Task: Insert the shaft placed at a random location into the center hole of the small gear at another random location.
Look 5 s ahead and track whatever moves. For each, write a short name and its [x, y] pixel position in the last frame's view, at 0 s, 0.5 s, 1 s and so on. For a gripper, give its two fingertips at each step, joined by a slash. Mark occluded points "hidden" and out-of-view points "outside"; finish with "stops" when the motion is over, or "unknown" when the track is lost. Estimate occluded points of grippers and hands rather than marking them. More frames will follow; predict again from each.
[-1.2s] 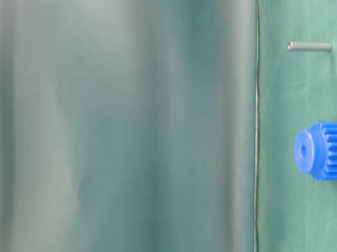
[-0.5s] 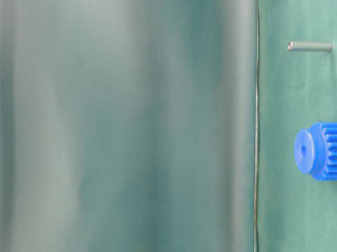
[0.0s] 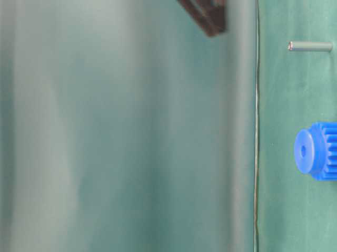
silver metal shaft: [311, 46] [311, 46] [311, 46] [305, 47] [275, 46] [257, 49] [257, 77] [263, 123] [274, 133] [285, 144] [295, 152]
black robot gripper: [222, 31]/[212, 35] [258, 42]/[247, 43] [295, 52]/[282, 51] [291, 53]/[286, 53] [261, 53]/[256, 53] [242, 56]/[238, 56] [242, 84]/[238, 83] [247, 131]/[244, 129] [260, 142]/[256, 140] [272, 153]/[268, 151] [282, 162]/[278, 159]

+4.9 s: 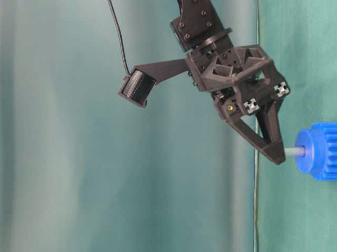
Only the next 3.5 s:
silver metal shaft: [294, 152] [302, 152] [314, 152] [315, 152] [318, 152] stops
black robot gripper: [281, 162]/[277, 160] [289, 161]/[284, 159] [301, 160]/[295, 158] [298, 161]/[292, 158] [287, 165]/[274, 156] [258, 166]/[245, 153] [229, 148]/[219, 138] [213, 109]/[205, 104]

